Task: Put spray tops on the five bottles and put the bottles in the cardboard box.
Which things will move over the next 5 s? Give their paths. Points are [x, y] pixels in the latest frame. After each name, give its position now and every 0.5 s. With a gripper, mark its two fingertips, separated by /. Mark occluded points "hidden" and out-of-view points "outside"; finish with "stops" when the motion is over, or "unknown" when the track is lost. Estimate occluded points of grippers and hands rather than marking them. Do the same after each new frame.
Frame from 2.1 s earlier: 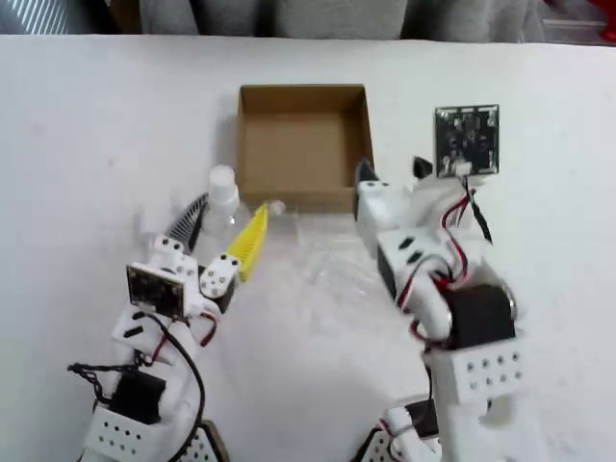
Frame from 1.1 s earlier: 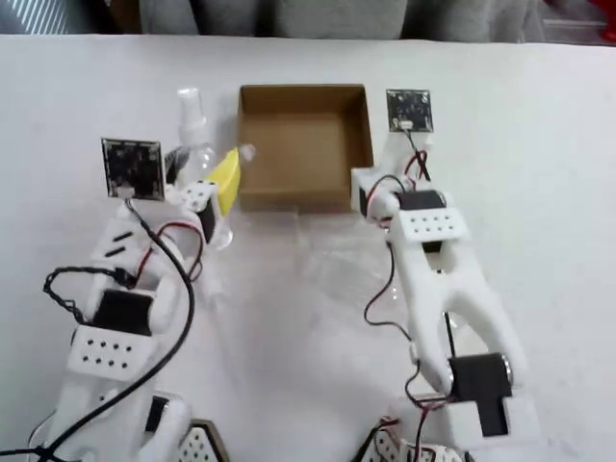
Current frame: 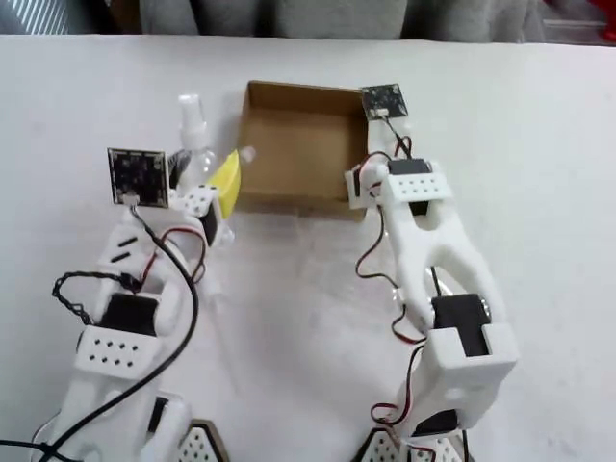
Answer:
clear bottle with white spray top: [202, 174] [205, 154] [209, 133] [211, 130] [204, 130] [204, 130] [205, 132] [205, 132] [203, 120] [217, 93] [231, 84]
brown cardboard box: [304, 150] [306, 151] [307, 153] [308, 153] [299, 151] [287, 156] stops
left gripper: [185, 150]/[238, 149] [188, 130]/[240, 128] [192, 111]/[243, 107] [192, 110]/[244, 104] [183, 110]/[236, 102] [183, 110]/[236, 101] [184, 111]/[237, 103] [184, 112]/[237, 103] [180, 101]/[234, 94] [197, 73]/[246, 67] [213, 60]/[258, 57]
right gripper: [364, 173]/[387, 171] [365, 171]/[387, 170] [366, 168]/[386, 168] [365, 167]/[384, 167] [358, 164]/[376, 162] [347, 169]/[365, 162] [347, 171]/[364, 162] [346, 171]/[363, 162] [350, 160]/[370, 152] [381, 181]/[402, 176] [388, 195]/[410, 191]

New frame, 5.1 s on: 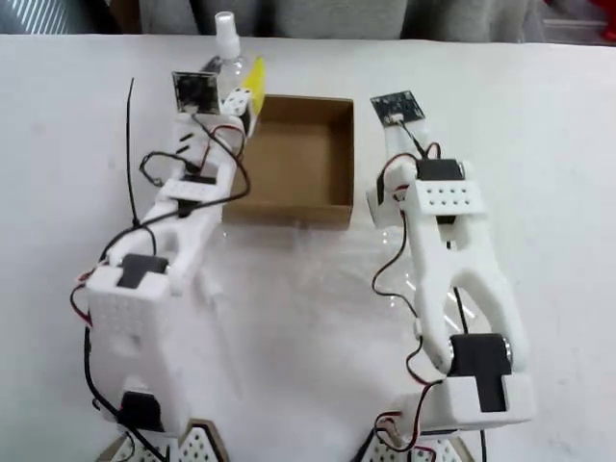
clear bottle with white spray top: [234, 82] [240, 86] [242, 89] [246, 89] [251, 93] [254, 98] [257, 103] stops
left gripper: [216, 57]/[260, 55] [223, 62]/[266, 60] [225, 65]/[268, 64] [230, 66]/[273, 65] [235, 72]/[280, 74] [235, 79]/[290, 87] [234, 87]/[302, 100] [196, 103]/[257, 112] [158, 120]/[212, 123] [125, 151]/[171, 151] [99, 205]/[137, 202]
right gripper: [389, 198]/[411, 194] [389, 197]/[411, 193] [389, 196]/[411, 193] [389, 196]/[411, 193] [389, 196]/[411, 193] [389, 196]/[411, 193] [389, 196]/[411, 193] [389, 196]/[411, 193] [389, 196]/[411, 193] [386, 211]/[409, 205] [377, 249]/[403, 236]

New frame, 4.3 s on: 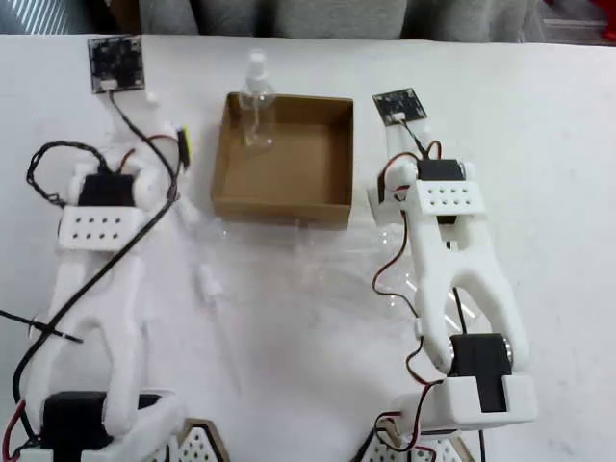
clear plastic bottle: [350, 279] [350, 283] [350, 287] [350, 293] [348, 300] [339, 312] [321, 338] [304, 365] [294, 378] stops
left gripper: [135, 130]/[185, 130] [109, 183]/[150, 181] [84, 237]/[116, 233] [65, 279]/[90, 274] [65, 279]/[90, 274] [65, 279]/[90, 274] [66, 281]/[91, 276] [67, 282]/[92, 277] [67, 283]/[92, 277] [67, 283]/[92, 277] [100, 263]/[123, 263]
right gripper: [389, 196]/[411, 193] [381, 234]/[405, 223] [372, 271]/[399, 254] [365, 307]/[393, 283] [356, 322]/[380, 292] [343, 330]/[364, 295] [326, 353]/[334, 316] [309, 376]/[304, 336] [301, 360]/[296, 319] [333, 337]/[344, 299] [401, 333]/[432, 309]

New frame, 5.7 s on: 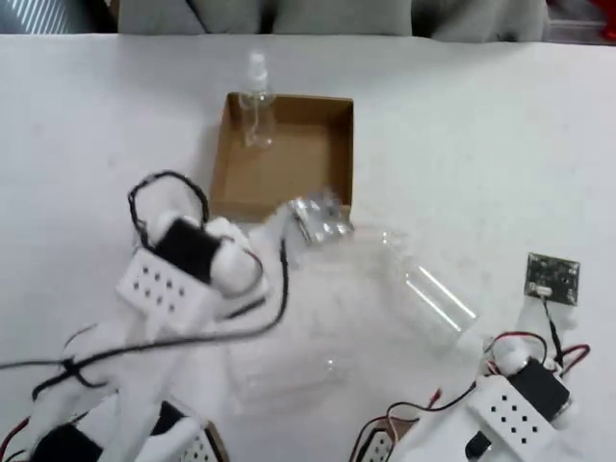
left gripper: [255, 265]/[245, 292] [294, 351]/[291, 404] [300, 341]/[303, 397] [306, 334]/[313, 395] [310, 330]/[320, 395] [312, 328]/[328, 396] [307, 328]/[335, 396] [306, 326]/[332, 395] [312, 332]/[330, 400] [313, 332]/[332, 399] [315, 330]/[335, 397]

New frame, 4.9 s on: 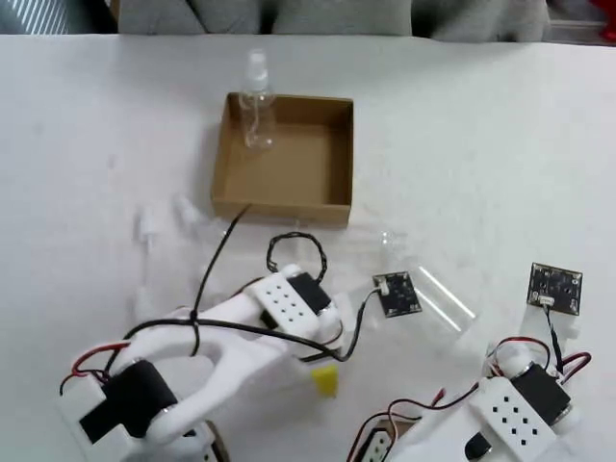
clear plastic bottle: [294, 379] [294, 373] [297, 363] [277, 321] [180, 285] [112, 293] [85, 308] [79, 312] stops
clear plastic bottle: [432, 296] [432, 296] [432, 296] [432, 296] [432, 296] hidden hidden [423, 289] stops
left gripper: [314, 330]/[335, 397] [319, 329]/[334, 397] [321, 333]/[333, 383] [297, 297]/[311, 341] [176, 258]/[213, 280] [89, 269]/[137, 267] [50, 291]/[97, 276] stops
right gripper: [496, 371]/[535, 376] [496, 371]/[535, 376] [496, 371]/[535, 376] [496, 371]/[535, 376] [472, 359]/[512, 361] [411, 324]/[451, 316] [337, 279]/[375, 260] [240, 303]/[269, 274] [225, 301]/[253, 273] [210, 298]/[237, 271] [203, 297]/[231, 270]

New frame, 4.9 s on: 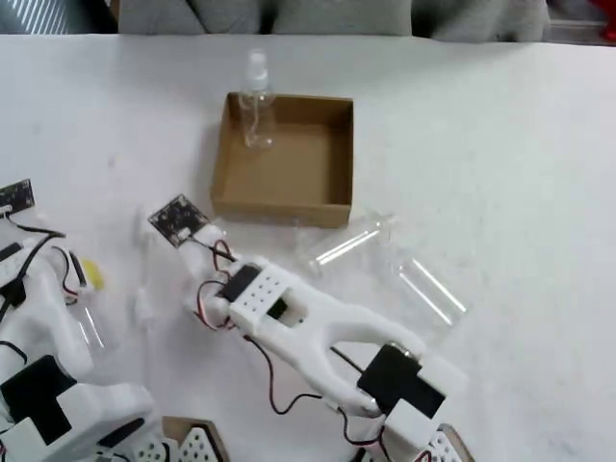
clear plastic bottle: [79, 312] [79, 312] [79, 312] [79, 312] [81, 307] [89, 265] [112, 210] [181, 202] [256, 236] [258, 243] [262, 245]
white spray top with tube: [216, 306] [216, 306] [216, 306] [216, 306] [255, 278] [314, 219] [368, 150] [398, 82] [341, 60] [232, 90] [248, 91]
left gripper: [50, 294]/[98, 277] [50, 294]/[98, 277] [50, 294]/[99, 277] [50, 294]/[99, 277] [53, 288]/[102, 274] [59, 236]/[113, 228] [81, 166]/[141, 167] [160, 155]/[222, 165] [239, 202]/[297, 218] [244, 207]/[300, 226] [251, 209]/[306, 228]
right gripper: [204, 296]/[232, 269] [200, 298]/[226, 271] [196, 295]/[221, 273] [199, 296]/[219, 277] [239, 273]/[259, 257] [295, 214]/[323, 201] [344, 138]/[385, 129] [368, 65]/[428, 57] [309, 51]/[366, 37] [202, 85]/[241, 62] [222, 88]/[257, 65]

